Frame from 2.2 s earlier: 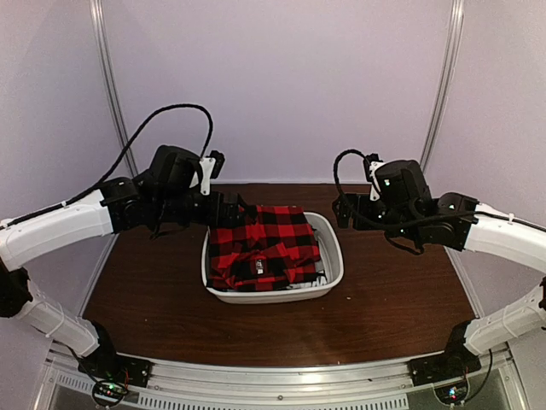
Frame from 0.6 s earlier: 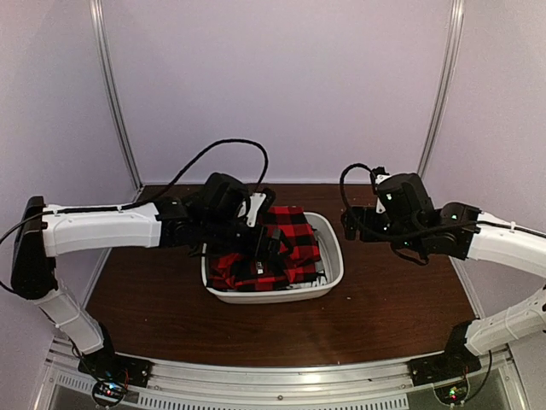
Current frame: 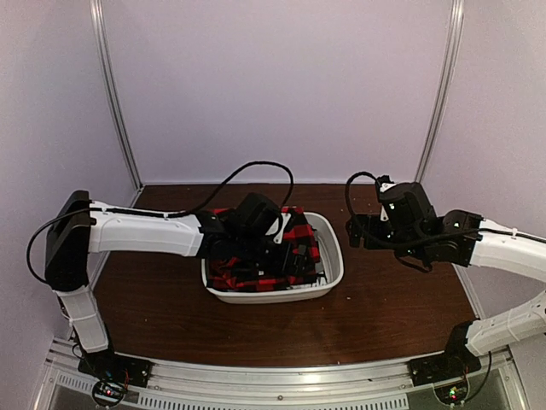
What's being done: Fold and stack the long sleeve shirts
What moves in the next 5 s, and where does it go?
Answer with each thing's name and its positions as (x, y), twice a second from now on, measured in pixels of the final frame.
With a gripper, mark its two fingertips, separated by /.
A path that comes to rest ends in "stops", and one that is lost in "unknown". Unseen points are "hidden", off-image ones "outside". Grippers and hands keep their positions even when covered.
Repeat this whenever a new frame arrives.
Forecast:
red and black plaid shirt: (262, 248) (253, 242) (240, 234) (241, 234) (241, 234) (241, 234) (216, 192) (170, 202) (124, 241) (137, 282) (140, 286)
white plastic basket: (272, 257) (269, 255) (254, 246) stops
gray button-up shirt: hidden (260, 248) (245, 238) stops
black shirt with white lettering: (272, 260) (269, 258) (254, 249) stops
robot's left gripper: (283, 261)/(313, 266) (269, 250)/(296, 248) (250, 239)/(277, 238) (229, 231)/(261, 236) (219, 225)/(250, 229) (233, 228)/(241, 230) (212, 188)/(215, 188) (119, 114)/(122, 113) (113, 220)/(116, 220) (145, 265)/(149, 264) (144, 245)/(172, 237)
robot's right gripper: (346, 225)/(382, 226) (345, 230)/(381, 231) (343, 229)/(378, 230) (337, 231)/(372, 231) (332, 231)/(367, 231) (329, 231)/(363, 231) (326, 232)/(361, 230) (315, 226)/(350, 224) (306, 231)/(340, 227) (291, 232)/(319, 228) (299, 225)/(312, 225)

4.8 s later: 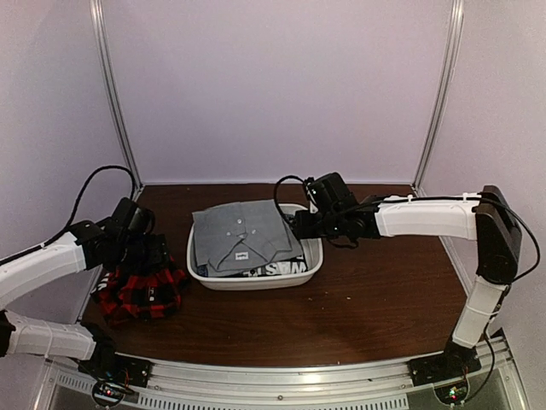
white plastic basket: (254, 246) (254, 246) (254, 246) (253, 246) (257, 247) (300, 241) (333, 230) (338, 227) (338, 227) (338, 227) (354, 220)
gray button-up shirt: (245, 238) (245, 238) (244, 238) (244, 238) (247, 238) (289, 233) (324, 222) (329, 220) (329, 220) (329, 220) (346, 212)
black shirt with white lettering: (254, 249) (254, 249) (254, 249) (253, 249) (257, 249) (302, 241) (335, 229) (340, 226) (340, 226) (340, 226) (356, 219)
robot's left gripper: (143, 258)/(168, 251) (147, 238)/(177, 229) (164, 244)/(187, 239) (158, 244)/(178, 240) (163, 250)/(179, 246) (170, 242)/(186, 239) (173, 236)/(189, 233) (174, 228)/(190, 225) stops
robot's right gripper: (293, 225)/(309, 224) (300, 225)/(312, 225) (306, 225)/(318, 226) (306, 227)/(314, 227) (299, 240)/(303, 240) (337, 220)/(341, 221) (366, 196)/(373, 197) (320, 189)/(335, 188) (272, 237)/(286, 234) (265, 253)/(279, 250) (272, 251)/(286, 249)

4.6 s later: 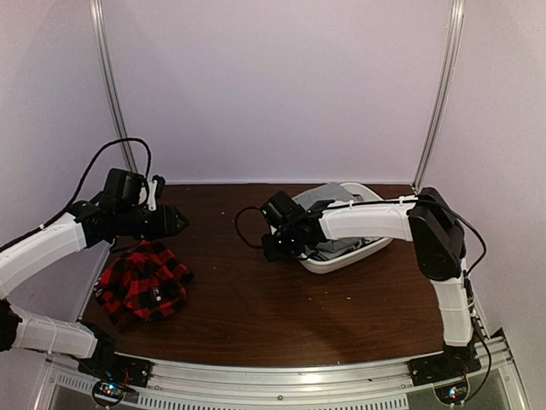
red and black plaid shirt: (142, 285) (142, 285) (142, 285) (142, 285) (142, 285) (142, 285) (146, 285) (159, 282) (176, 279) (201, 275) (226, 270)
white plastic basket: (338, 227) (359, 218) (377, 210) (385, 205) (395, 202) stops
gray button-up shirt: (329, 220) (350, 210) (369, 202) (379, 197) (390, 193) stops
black shirt with white lettering: (340, 226) (361, 217) (378, 208) (387, 203) (398, 200) stops
robot's left gripper: (172, 227)/(188, 223) (172, 229)/(188, 225) (168, 232)/(185, 227) (168, 232)/(184, 227) (170, 234)/(187, 229) (168, 236)/(185, 231) (133, 263)/(155, 252) (137, 294)/(159, 281) (194, 283)/(201, 282) (269, 289)/(272, 290) (268, 268)/(270, 269)
robot's right gripper: (266, 253)/(280, 250) (277, 249)/(291, 247) (314, 233)/(328, 233) (322, 201)/(335, 202) (328, 194)/(341, 196) (327, 186)/(343, 187) (300, 191)/(324, 190) (280, 227)/(304, 221) (293, 240)/(317, 234) (315, 246)/(340, 241) (316, 244)/(342, 240)

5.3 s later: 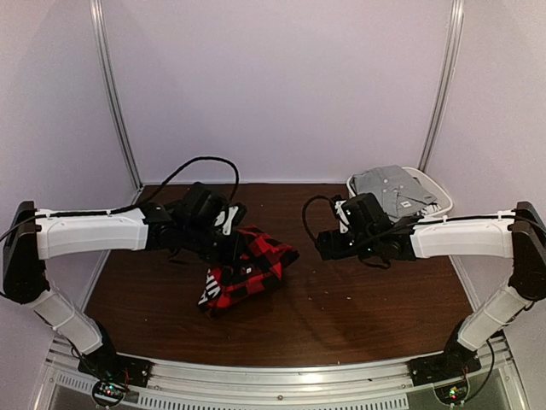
red and black plaid shirt: (243, 267) (238, 267) (240, 277) (239, 277) (236, 277) (237, 276) (237, 273) (236, 270) (235, 262) (235, 252) (239, 250)
robot's left gripper: (251, 259)/(253, 259) (241, 251)/(248, 248) (233, 253)/(240, 249) (225, 258)/(234, 254) (211, 263)/(225, 262) (202, 270)/(222, 270) (204, 275)/(231, 275) (218, 252)/(226, 251) (198, 216)/(199, 216) (213, 208)/(214, 208) (221, 213)/(221, 212)
robot's right gripper: (315, 244)/(341, 240) (307, 250)/(332, 245) (292, 264)/(317, 256) (276, 285)/(294, 278) (260, 263)/(261, 262) (221, 223)/(222, 223) (223, 212)/(225, 212) (221, 199)/(223, 199) (242, 203)/(250, 203) (231, 218)/(260, 213) (236, 245)/(248, 241)

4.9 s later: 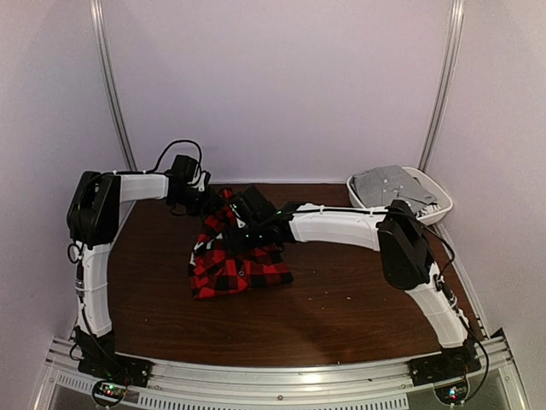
red and black plaid shirt: (235, 252) (251, 245) (263, 248) (267, 253) (267, 254) (267, 254) (267, 254) (269, 255) (273, 258) stops
robot's left gripper: (219, 210)/(219, 210) (234, 210)/(234, 210) (260, 206)/(262, 205) (243, 196)/(262, 188) (210, 177)/(232, 170) (218, 233)/(240, 229) (225, 265)/(247, 265) (234, 273)/(251, 275) (241, 278)/(257, 282) (265, 281)/(279, 286) (274, 296)/(274, 296)
robot's right gripper: (226, 242)/(250, 235) (274, 248)/(276, 248) (259, 313)/(271, 308) (257, 284)/(286, 275) (270, 245)/(296, 238) (269, 252)/(290, 245) (288, 261)/(290, 260) (307, 298)/(308, 298) (337, 323)/(339, 322) (346, 325)/(353, 323) (323, 308)/(337, 304)

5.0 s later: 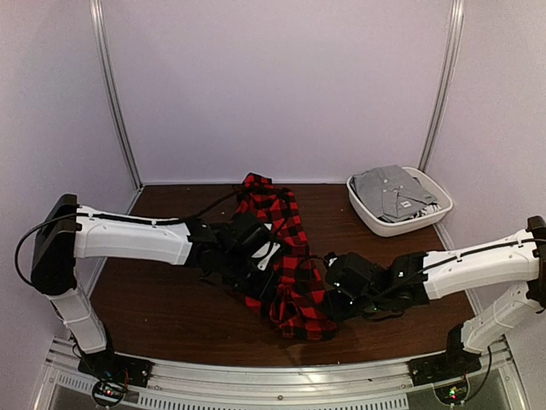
red and black plaid shirt: (276, 261) (278, 276) (278, 278) (277, 278) (267, 285) stops
robot's left gripper: (275, 296)/(275, 296) (258, 355)/(266, 360) (243, 308)/(259, 310) (244, 313)/(256, 315) (216, 315)/(228, 316) (225, 277)/(240, 280) (223, 273)/(239, 277) (225, 259)/(241, 261) (229, 261)/(243, 262) (229, 263)/(244, 264) (231, 266)/(244, 267)
robot's right gripper: (321, 307)/(335, 303) (310, 301)/(324, 297) (315, 309)/(328, 305) (311, 323)/(324, 318) (291, 349)/(305, 343) (308, 289)/(326, 286) (302, 268)/(320, 266) (302, 262)/(320, 261) (299, 268)/(316, 267) (294, 269)/(311, 268) (296, 270)/(306, 269)

